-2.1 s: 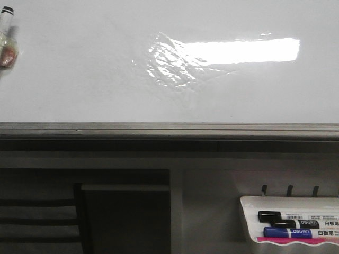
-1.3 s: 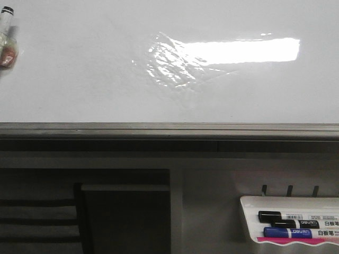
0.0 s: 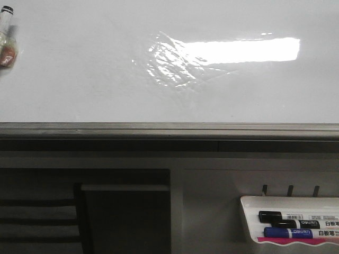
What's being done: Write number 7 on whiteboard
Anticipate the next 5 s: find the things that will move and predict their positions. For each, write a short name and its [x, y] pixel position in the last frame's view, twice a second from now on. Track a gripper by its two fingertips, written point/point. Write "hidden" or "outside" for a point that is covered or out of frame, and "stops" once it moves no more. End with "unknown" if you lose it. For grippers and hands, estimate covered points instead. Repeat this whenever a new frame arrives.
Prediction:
black-tipped marker with taped red magnet: [5, 42] [5, 42] [5, 42] [5, 42] [5, 42] [5, 42] [5, 42] [13, 44] [55, 53] [97, 62] [130, 69]
left gripper: outside outside outside outside outside outside [11, 50]/[10, 77] [15, 53]/[11, 77] [48, 74]/[44, 81] [80, 96]/[77, 85] [106, 114]/[103, 89]

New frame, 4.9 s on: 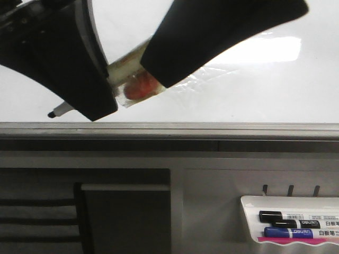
black-tipped marker with taped red magnet: [130, 69] [130, 69] [137, 68] [246, 2] [306, 7] [269, 29] [231, 25] [221, 38] [237, 43] [234, 64] [221, 36]
left gripper: [106, 114]/[103, 89] [106, 114]/[103, 89] [110, 118]/[107, 87] outside outside outside outside outside outside outside [142, 62]/[130, 25]
right gripper: [154, 76]/[162, 56] [151, 70]/[162, 56] [155, 70]/[164, 55] outside [333, 3]/[338, 2] [281, 20]/[297, 28] [236, 19]/[252, 25] [224, 35]/[239, 40] [242, 38]/[258, 43] [238, 59]/[254, 62] [236, 34]/[248, 26]

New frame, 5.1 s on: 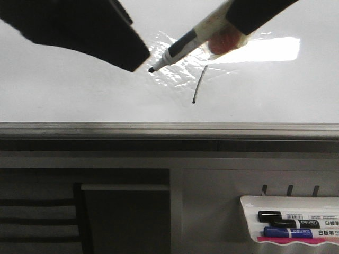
black-tipped marker with taped red magnet: [218, 28] [220, 29] [222, 30] [222, 30] [134, 37] [21, 32] [2, 35] [2, 38] stops
left gripper: [142, 62]/[130, 25] [195, 79]/[135, 58] [199, 73]/[139, 66] [202, 69]/[144, 67] [117, 71]/[98, 62] [20, 59]/[6, 51] outside [3, 31]/[1, 69] outside outside outside
right gripper: [236, 26]/[248, 16] [239, 27]/[251, 16] [243, 30]/[253, 18] [245, 32]/[255, 20] outside outside outside outside outside outside outside

